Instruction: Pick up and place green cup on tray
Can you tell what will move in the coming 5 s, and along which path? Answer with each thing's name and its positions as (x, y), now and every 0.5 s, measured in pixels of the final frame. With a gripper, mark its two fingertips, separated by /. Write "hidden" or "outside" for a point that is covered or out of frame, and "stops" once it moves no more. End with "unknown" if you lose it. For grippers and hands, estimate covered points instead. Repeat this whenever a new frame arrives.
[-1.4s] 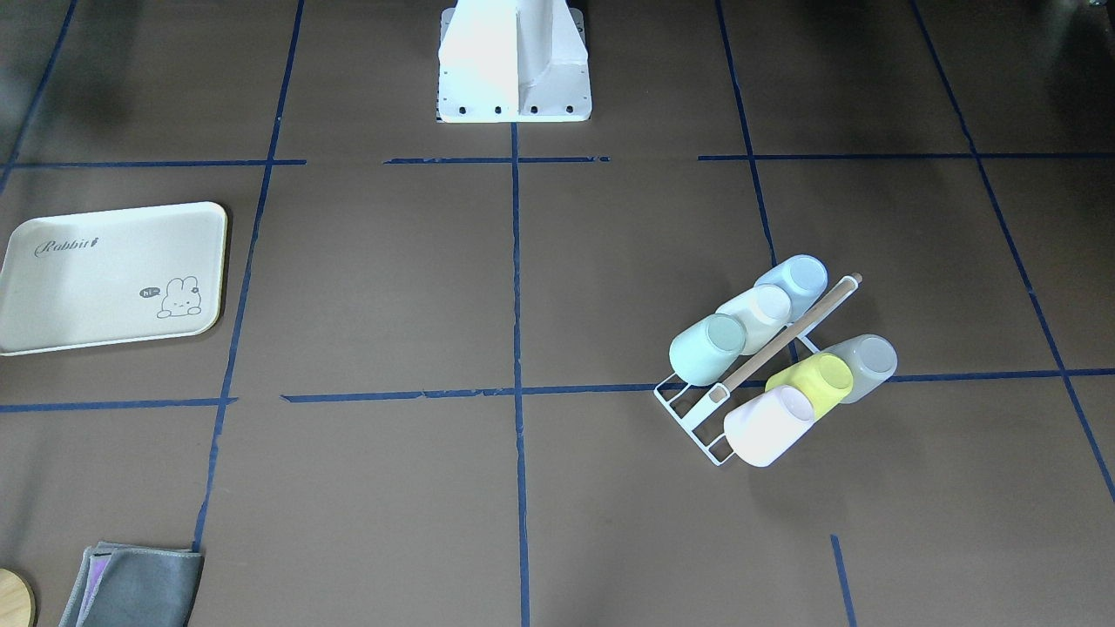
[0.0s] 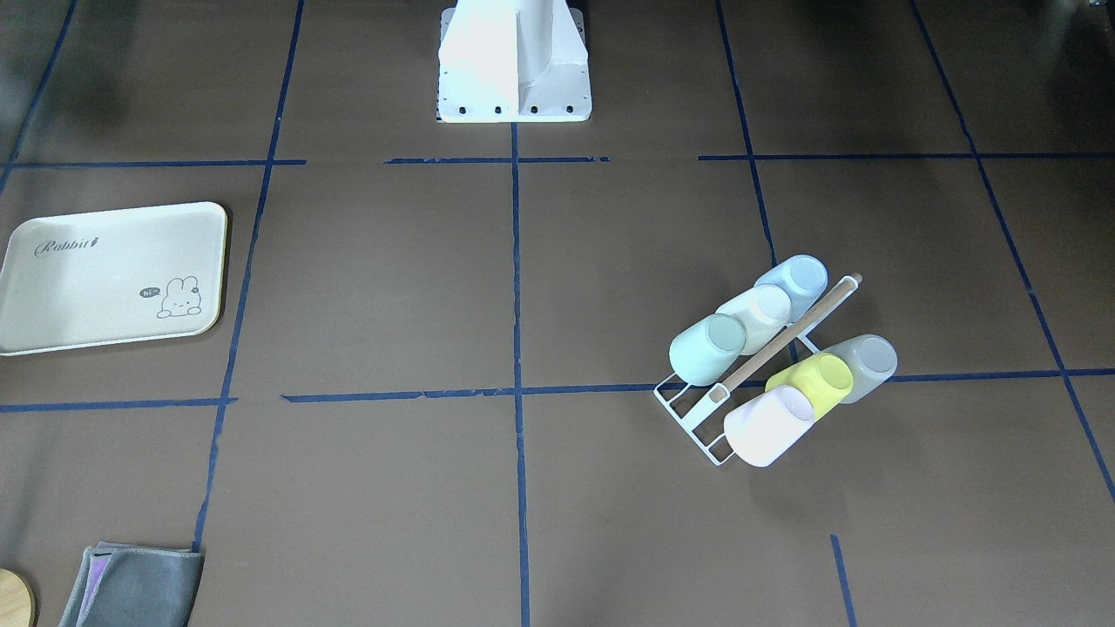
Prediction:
white rabbit tray: (111, 277) (111, 277) (111, 277) (111, 277) (111, 277) (111, 277) (111, 277) (111, 277) (126, 272) (170, 259) (279, 252)
robot's right gripper: outside outside outside (22, 267)/outside (30, 267)/outside (34, 268)/outside (32, 270)/(1, 274) (28, 272)/(7, 274) (21, 273)/(17, 273) (56, 260)/(53, 261) (164, 245)/(161, 246)

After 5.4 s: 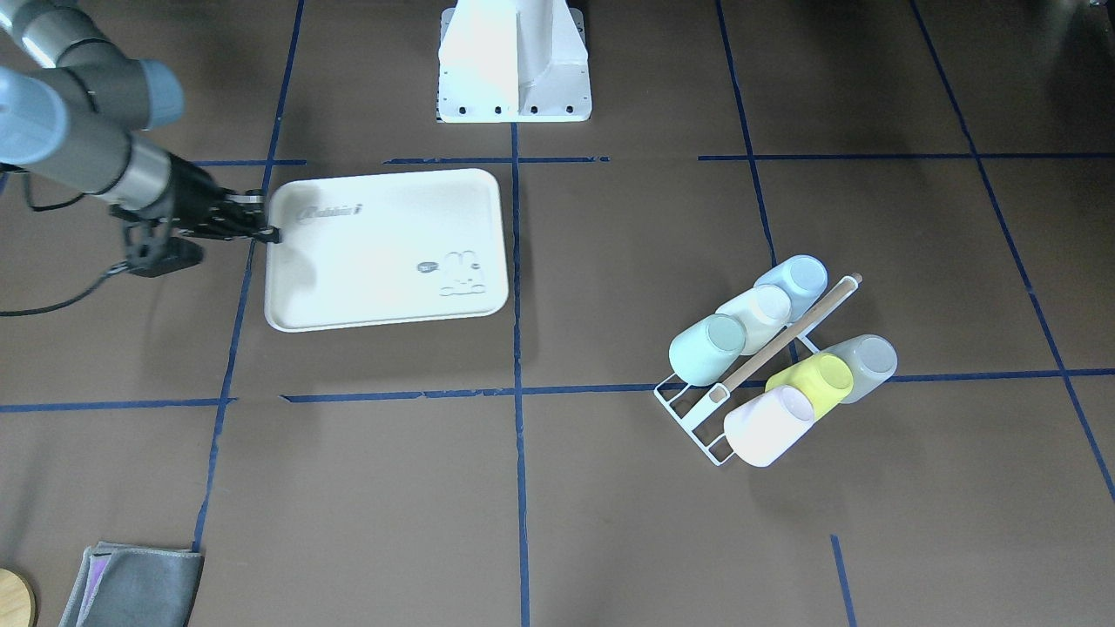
white rabbit tray: (387, 249) (488, 243) (506, 247) (512, 252) stops
robot's left gripper: outside outside outside outside outside/(1113, 180) outside/(1053, 164) (992, 203)/(914, 168) (875, 224)/(809, 184) (790, 242)/(749, 212) (782, 252)/(740, 220) (756, 247)/(736, 220)
robot's right gripper: (286, 238)/(283, 239) (394, 228)/(391, 229) (423, 223)/(420, 223) (428, 223)/(417, 223) (384, 236)/(334, 237) (242, 268)/(186, 269) (165, 270)/(109, 272) (131, 269)/(74, 271) (61, 269)/outside (34, 264)/outside (25, 259)/outside

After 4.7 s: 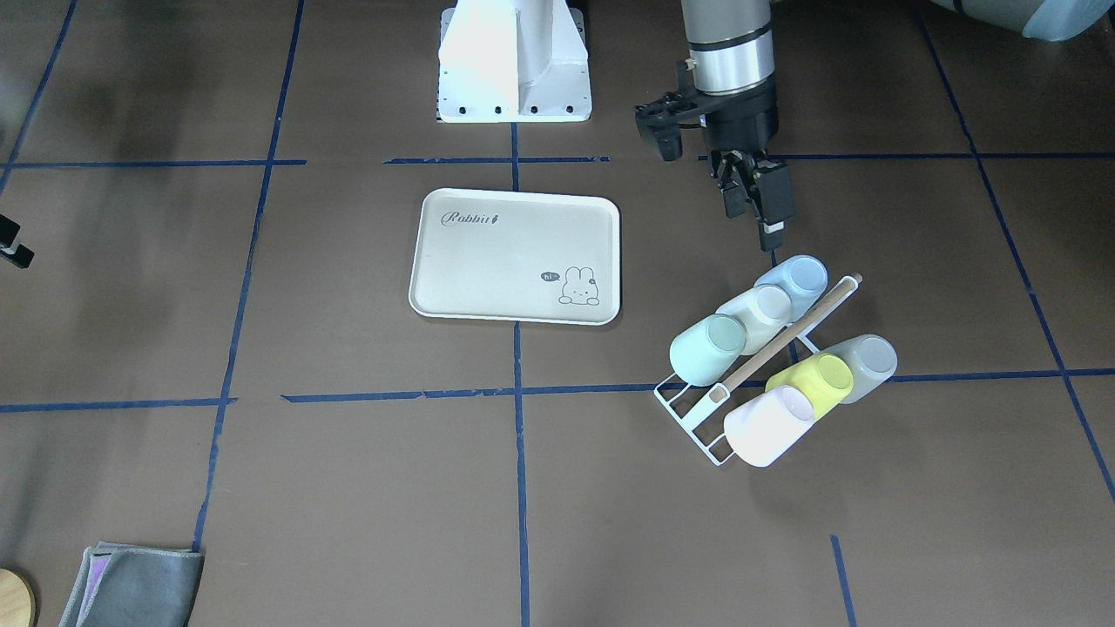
robot's left gripper: (771, 250)/(737, 219) (748, 246)/(733, 223) (692, 279)/(700, 256) (678, 321)/(709, 293) (644, 341)/(686, 309) (648, 343)/(688, 307) (659, 345)/(696, 306) (662, 348)/(698, 308) (669, 358)/(705, 317) (681, 374)/(715, 332) (691, 384)/(724, 342)
robot's right gripper: (32, 263)/outside (21, 257)/outside (6, 250)/outside outside outside stops

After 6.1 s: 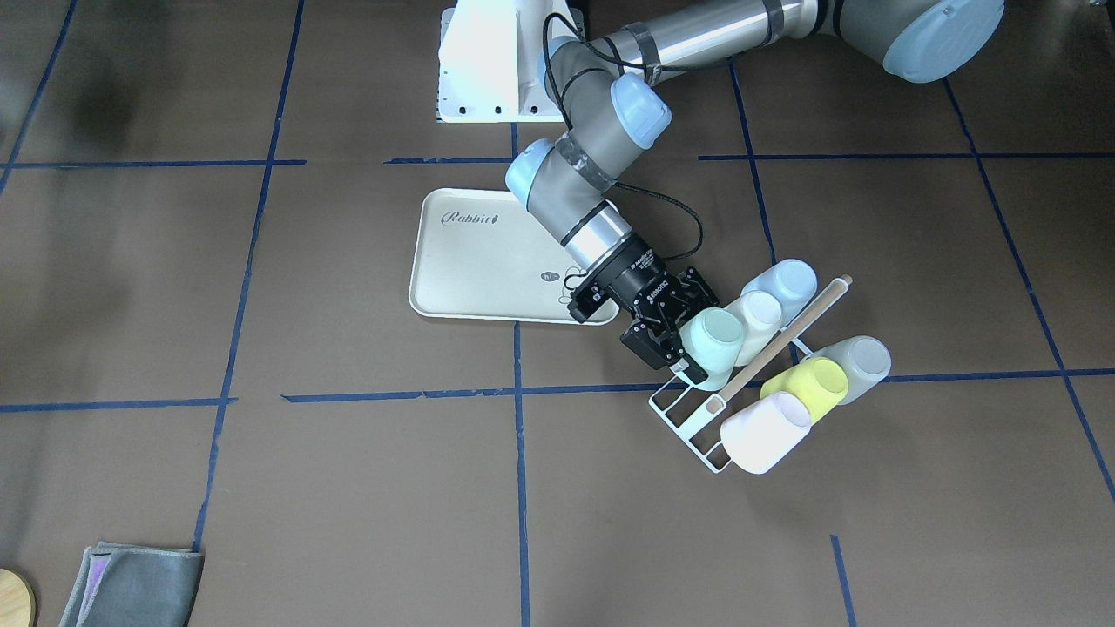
green cup: (709, 347) (734, 297) (690, 257) (629, 233) (569, 220) (535, 213) (531, 215) (522, 221) (517, 227) (513, 233) (509, 240)
robot's left gripper: (705, 380)/(728, 349) (731, 335)/(755, 306) (697, 268)/(704, 251) (628, 259)/(605, 244) (562, 246)/(528, 223) (546, 247)/(513, 217) (541, 241)/(509, 214) (527, 248)/(496, 221) (518, 254)/(488, 228) (516, 262)/(482, 233) (519, 265)/(483, 235)

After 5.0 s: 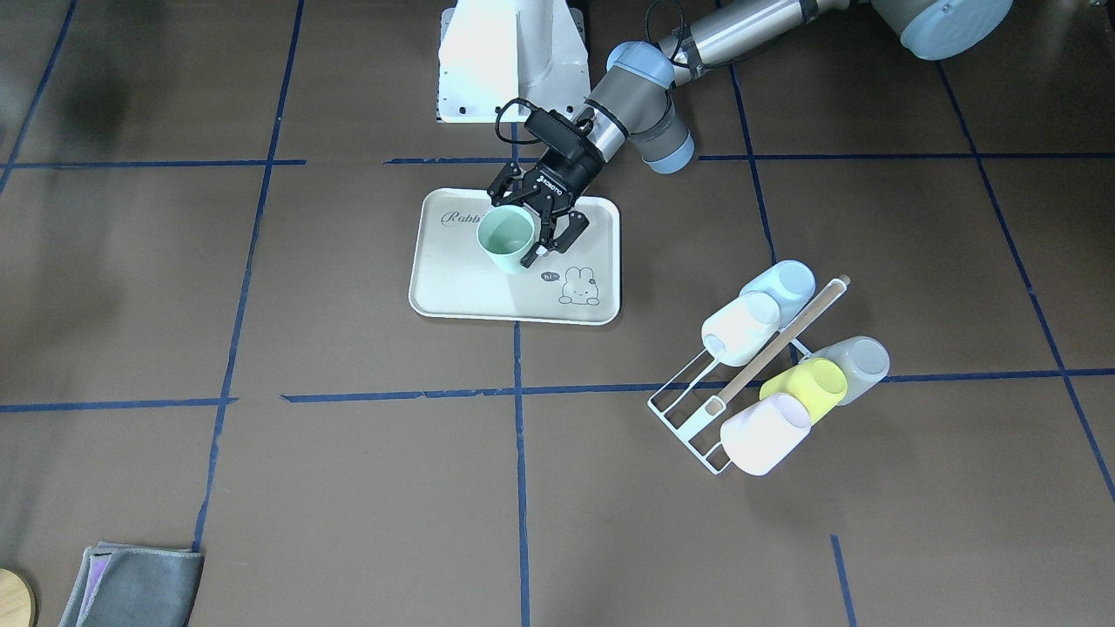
robot's left gripper: (519, 265)/(483, 235) (522, 268)/(486, 238) (525, 270)/(487, 238) (521, 250)/(478, 216) (536, 226)/(485, 194) (643, 287)/(572, 257) (873, 291)/(789, 272) (1067, 236)/(985, 223) outside outside outside

